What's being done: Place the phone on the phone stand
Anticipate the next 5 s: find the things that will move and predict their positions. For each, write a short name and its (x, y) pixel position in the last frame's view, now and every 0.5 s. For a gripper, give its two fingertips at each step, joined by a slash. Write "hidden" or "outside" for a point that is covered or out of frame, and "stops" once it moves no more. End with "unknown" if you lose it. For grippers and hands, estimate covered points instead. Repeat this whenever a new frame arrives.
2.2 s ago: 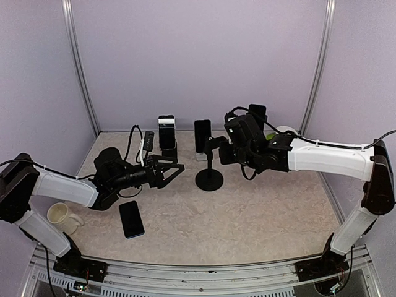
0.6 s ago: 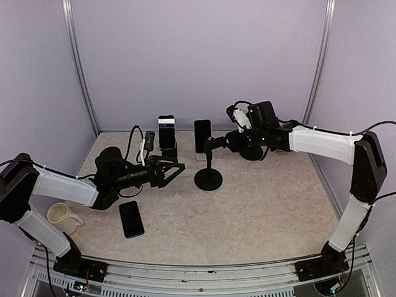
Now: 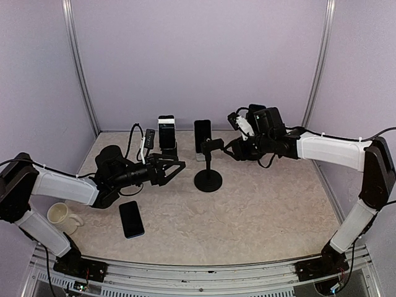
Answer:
black round-base phone stand: (209, 168) (206, 174) stops
robot's left gripper: (178, 158)/(184, 164) (180, 155)/(187, 160) (166, 156)/(180, 156) (145, 175)/(165, 170) (133, 194)/(157, 189) (124, 208)/(149, 203) (120, 215)/(145, 209) (118, 218)/(142, 212) (120, 215)/(139, 210) (122, 214)/(140, 209) (130, 209)/(148, 207)
robot's right gripper: (224, 150)/(232, 146) (214, 156)/(222, 150) (217, 158)/(235, 146) (227, 152)/(248, 140) (232, 151)/(253, 140) (231, 151)/(252, 139) (230, 151)/(251, 139) (230, 151)/(250, 139) (230, 151)/(251, 139) (231, 150)/(251, 138) (226, 145)/(245, 134)

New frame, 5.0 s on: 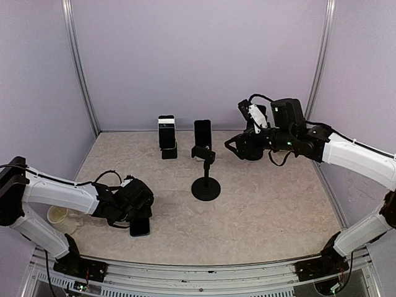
black phone with blue edge: (140, 217) (145, 208) (150, 199) (155, 188) (164, 182) (171, 177) (176, 175) (178, 175) (178, 174) (178, 174) (181, 172)
robot's left gripper: (130, 209)/(148, 206) (137, 202)/(155, 202) (142, 190)/(161, 191) (145, 176)/(165, 179) (153, 168)/(175, 173) (160, 161)/(183, 166) (167, 160)/(190, 165) (168, 159)/(191, 165) (167, 159)/(190, 165) (166, 160)/(189, 165) (164, 157)/(192, 164)
robot's right gripper: (225, 145)/(245, 133) (206, 147)/(223, 133) (193, 147)/(208, 135) (185, 146)/(200, 135) (172, 146)/(188, 137) (164, 150)/(179, 142) (160, 153)/(171, 147) (160, 151)/(166, 148) (161, 151)/(164, 149) (162, 150)/(164, 150) (164, 150)/(165, 149)

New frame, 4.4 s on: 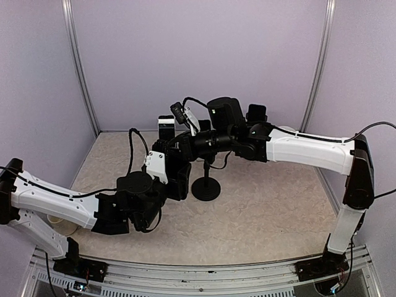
black phone with blue edge: (178, 174) (181, 172) (185, 168) (207, 153) (231, 143) (238, 147) (242, 152) (242, 152) (242, 152) (241, 152) (236, 154)
robot's left gripper: (166, 160)/(189, 165) (165, 159)/(191, 165) (157, 156)/(188, 162) (140, 144)/(167, 145) (151, 140)/(174, 146) (166, 142)/(178, 152) (186, 141)/(192, 154) (195, 146)/(197, 158) (198, 151)/(199, 161) (196, 151)/(201, 160) (193, 152)/(197, 162)
robot's right gripper: (162, 150)/(164, 150) (163, 149)/(164, 149) (171, 145)/(173, 144) (196, 115)/(197, 114) (222, 115)/(223, 114) (229, 118)/(230, 117) (233, 123)/(233, 123) (233, 123)/(234, 122) (233, 123)/(234, 122) (231, 125)/(231, 124) (223, 129)/(224, 128)

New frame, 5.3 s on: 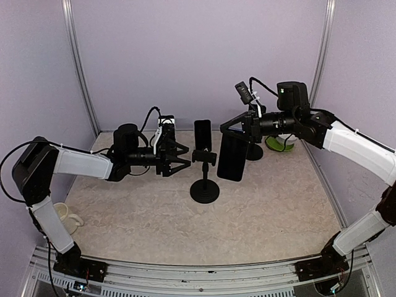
black phone with blue edge: (233, 155) (233, 156) (232, 156) (232, 157) (230, 157) (225, 155) (216, 159) (207, 163) (200, 167) (201, 170) (202, 173)
black round-base phone stand: (205, 178) (205, 178) (205, 178) (205, 178) (205, 178) (205, 178) (205, 183) (204, 188) (204, 192) stops
robot's left gripper: (188, 150)/(190, 164) (194, 153)/(193, 164) (195, 153)/(193, 163) (196, 151)/(194, 159) (196, 154)/(195, 158) (196, 156)/(196, 160) (195, 158)/(195, 162) (195, 164)/(195, 168) stops
robot's right gripper: (222, 129)/(222, 128) (221, 130)/(222, 129) (221, 130)/(221, 129) (220, 131)/(220, 130) (220, 131)/(220, 130) (212, 131)/(213, 130) (192, 141)/(191, 140) (186, 146)/(186, 145) (186, 149)/(185, 147) (188, 157)/(187, 156) (189, 159)/(188, 157)

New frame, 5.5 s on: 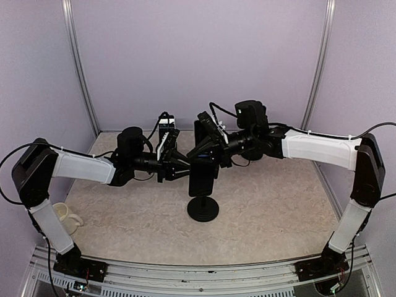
robot's left gripper: (195, 166)/(195, 170) (196, 166)/(195, 170) (193, 165)/(193, 169) (192, 165)/(191, 169) (190, 164)/(190, 168) (190, 163)/(190, 167) (190, 163)/(190, 166) (190, 160)/(189, 170) (189, 154)/(188, 171) (186, 151)/(185, 171) (186, 149)/(186, 169)

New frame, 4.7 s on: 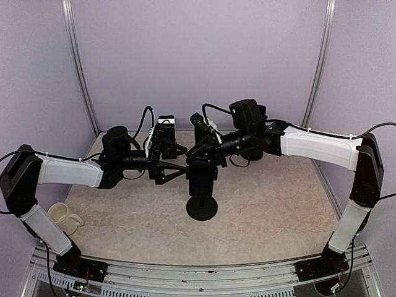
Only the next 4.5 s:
black phone with blue edge: (202, 178) (201, 179) (201, 180) (200, 180) (201, 180) (199, 176) (188, 164) (173, 153) (165, 147) (165, 148)
black round-base phone stand: (202, 194) (202, 195) (202, 196) (202, 196) (202, 196) (199, 193) (187, 183) (172, 172) (164, 167) (164, 168)
robot's left gripper: (186, 150)/(185, 170) (186, 149)/(186, 168) (184, 158)/(185, 175) (187, 167)/(187, 179) (187, 173)/(187, 178) (185, 171)/(185, 176) (177, 158)/(177, 161) (159, 144)/(160, 147) (152, 140)/(153, 143) (152, 142)/(153, 145)
robot's right gripper: (188, 161)/(188, 156) (187, 165)/(188, 154) (191, 152)/(194, 138) (209, 147)/(213, 134) (212, 148)/(217, 136) (216, 149)/(222, 136) (217, 149)/(223, 137) stops

